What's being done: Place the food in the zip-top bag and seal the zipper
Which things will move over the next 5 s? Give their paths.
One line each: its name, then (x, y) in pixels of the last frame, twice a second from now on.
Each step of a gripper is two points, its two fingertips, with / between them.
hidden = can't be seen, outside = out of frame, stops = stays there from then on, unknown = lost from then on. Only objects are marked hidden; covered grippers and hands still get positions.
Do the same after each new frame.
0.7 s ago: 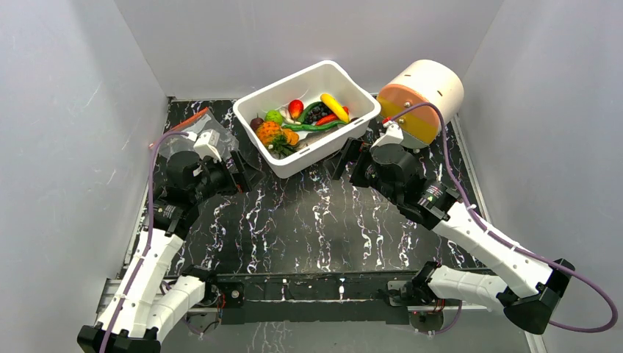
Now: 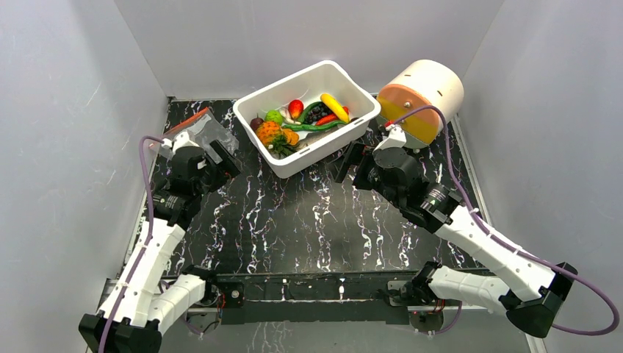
clear zip-top bag with red zipper: (198, 142) (198, 142) (198, 142) (198, 142) (197, 144) (197, 149) (198, 163) (217, 170) (236, 176) (249, 181) (252, 182)
robot's left gripper: (216, 177)/(238, 163) (210, 174)/(216, 160) (199, 180)/(199, 163) (202, 179)/(201, 160) (206, 170)/(206, 168) (191, 172)/(191, 172) (186, 177)/(186, 177) (198, 176)/(198, 176) (229, 175)/(229, 175) (239, 178)/(239, 178) (242, 176)/(242, 176)
robot's right gripper: (328, 166)/(355, 170) (338, 164)/(364, 167) (337, 169)/(362, 172) (335, 171)/(360, 174) (335, 171)/(360, 175) (343, 168)/(370, 169) (337, 171)/(365, 166) (324, 171)/(347, 161) (301, 178)/(319, 163) (285, 188)/(296, 174) (291, 177)/(306, 161)

